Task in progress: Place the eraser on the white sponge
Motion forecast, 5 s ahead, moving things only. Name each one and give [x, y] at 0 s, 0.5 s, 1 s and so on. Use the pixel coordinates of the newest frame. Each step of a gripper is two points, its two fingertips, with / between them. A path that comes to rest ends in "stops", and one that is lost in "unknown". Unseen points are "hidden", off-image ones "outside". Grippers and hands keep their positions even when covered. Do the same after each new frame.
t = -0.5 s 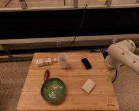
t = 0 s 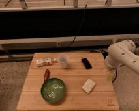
robot gripper: [108, 77]/[110, 81] [106, 76]/[108, 79] [105, 74]/[107, 78] [103, 72]/[106, 76] [102, 71]/[104, 75] [100, 69]/[103, 73] [99, 68]/[101, 71] [98, 66]/[100, 70] [96, 65]/[99, 68] [95, 63]/[97, 67] [93, 63]/[97, 67]

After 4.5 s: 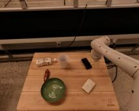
robot gripper: [95, 63]/[97, 67] [93, 63]/[97, 67] [92, 63]/[96, 68] [91, 63]/[96, 68] [89, 63]/[95, 68] [88, 63]/[95, 68] [86, 62]/[94, 69] [85, 62]/[94, 69] [84, 62]/[94, 69] [82, 62]/[93, 69] [81, 62]/[93, 70]

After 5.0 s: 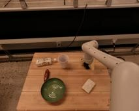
robot gripper: [81, 62]/[93, 70] [81, 62]/[92, 70] [82, 62]/[91, 70] [82, 62]/[91, 70] [83, 62]/[90, 70] [83, 62]/[89, 70] [84, 62]/[88, 71] [85, 63]/[88, 71] [85, 63]/[87, 71] [86, 63]/[86, 71] [86, 62]/[88, 68]

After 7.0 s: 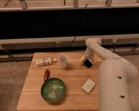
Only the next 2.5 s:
black eraser: [87, 63] [87, 63] [86, 62] [86, 62] [89, 68] [93, 74]
robot gripper: [79, 62]/[93, 63] [80, 66]/[92, 63] [83, 65]/[90, 63] [82, 65]/[90, 64] [85, 70]/[93, 69] [89, 76]/[97, 76]

